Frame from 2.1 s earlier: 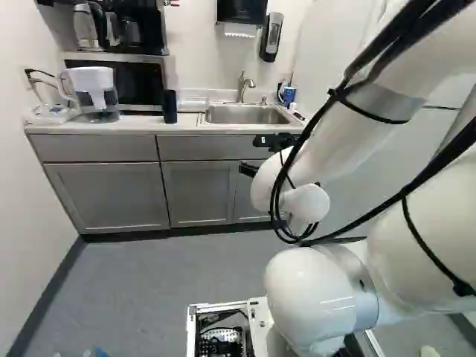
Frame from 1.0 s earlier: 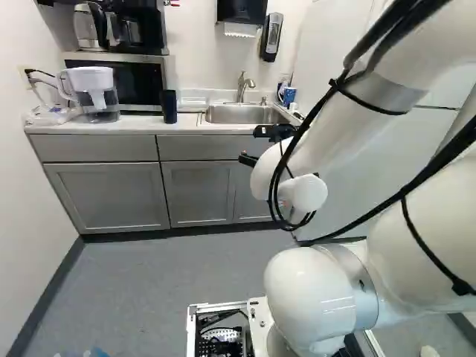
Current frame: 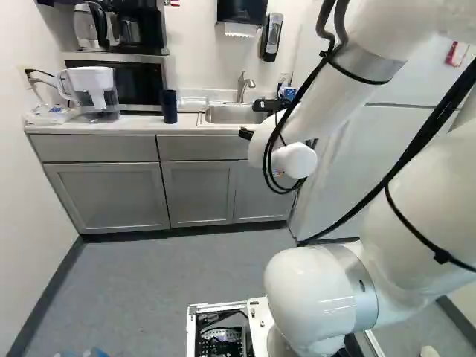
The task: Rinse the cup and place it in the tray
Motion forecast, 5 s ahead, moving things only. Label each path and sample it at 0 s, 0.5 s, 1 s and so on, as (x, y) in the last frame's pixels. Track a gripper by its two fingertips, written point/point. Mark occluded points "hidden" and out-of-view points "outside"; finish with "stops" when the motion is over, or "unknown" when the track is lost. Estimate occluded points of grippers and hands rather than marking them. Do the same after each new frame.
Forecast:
black robot gripper: (241, 132)/(279, 132) (241, 121)/(279, 121) (241, 115)/(278, 115) (240, 109)/(277, 109) (239, 104)/(276, 104) (239, 99)/(276, 99) (239, 91)/(277, 91) (239, 87)/(277, 88) stops

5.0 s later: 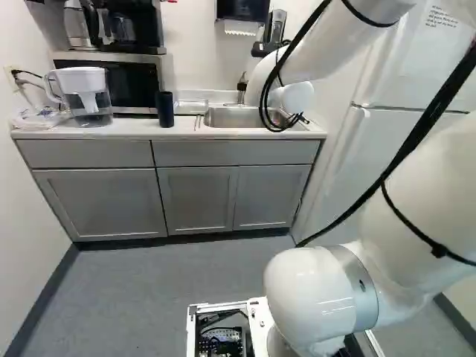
dark blue cup: (165, 109) (156, 113) (156, 115) (161, 116) (164, 118) stops
black robot gripper: (239, 86)/(277, 87) (239, 86)/(277, 87) (239, 86)/(277, 87) (239, 86)/(277, 87) (239, 86)/(277, 87) (239, 86)/(277, 87) (239, 86)/(277, 87) (239, 85)/(274, 86) (238, 83)/(271, 84) (238, 81)/(269, 82) (239, 78)/(269, 79)

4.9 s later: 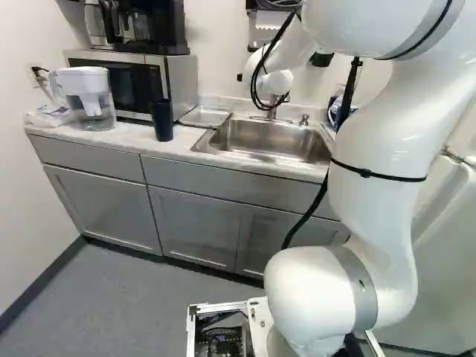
black robot gripper: (239, 77)/(269, 78) (239, 79)/(269, 80) (241, 83)/(270, 84) (243, 83)/(272, 85) (245, 83)/(273, 84) (245, 81)/(274, 83) (246, 79)/(274, 81) (247, 77)/(275, 79) (248, 75)/(277, 78) (248, 74)/(277, 77) (247, 67)/(279, 70)

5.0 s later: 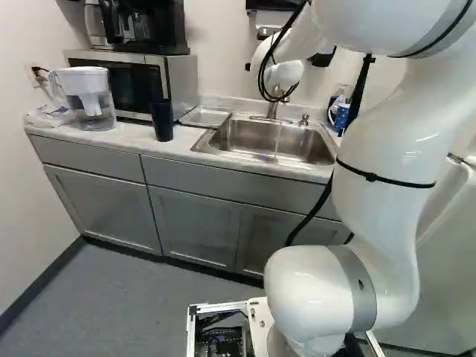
black robot gripper: (247, 67)/(279, 70) (252, 68)/(286, 72) (260, 81)/(296, 85) (263, 93)/(299, 98) (263, 105)/(299, 110) (263, 116)/(298, 122) (256, 120)/(292, 126) (245, 120)/(281, 126) (233, 120)/(270, 125) (220, 121)/(258, 123) (208, 122)/(246, 123)

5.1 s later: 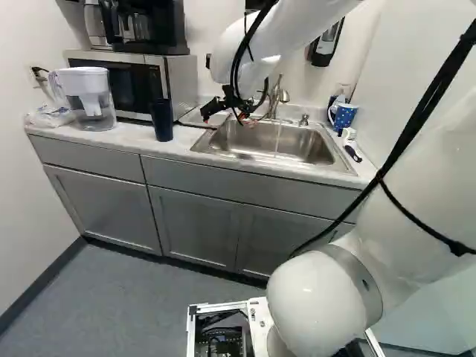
black robot gripper: (206, 122)/(244, 123) (192, 121)/(231, 122) (179, 121)/(218, 122) (165, 122)/(205, 122) (153, 123)/(192, 123) (147, 125)/(185, 126) (144, 124)/(182, 126) (143, 123)/(181, 125) (141, 123)/(180, 125) stops

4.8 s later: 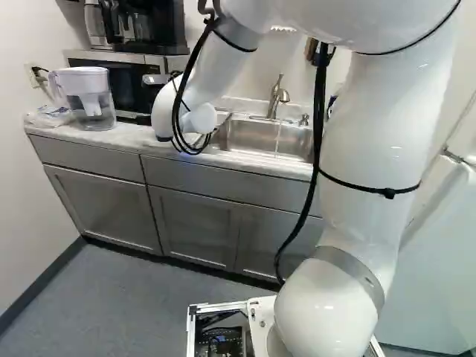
dark blue cup: (162, 120) (162, 120) (162, 118) (161, 113) (167, 105) (181, 101) (194, 103) (207, 104) (220, 104) (232, 105) (243, 110)
black robot gripper: (139, 122)/(178, 124) (139, 124)/(177, 126) (141, 122)/(175, 124) (145, 117)/(173, 119) (154, 110)/(179, 112) (168, 106)/(192, 107) (181, 106)/(206, 108) (194, 106)/(218, 108) (206, 106)/(231, 109) (219, 106)/(243, 109) (230, 111)/(254, 113)

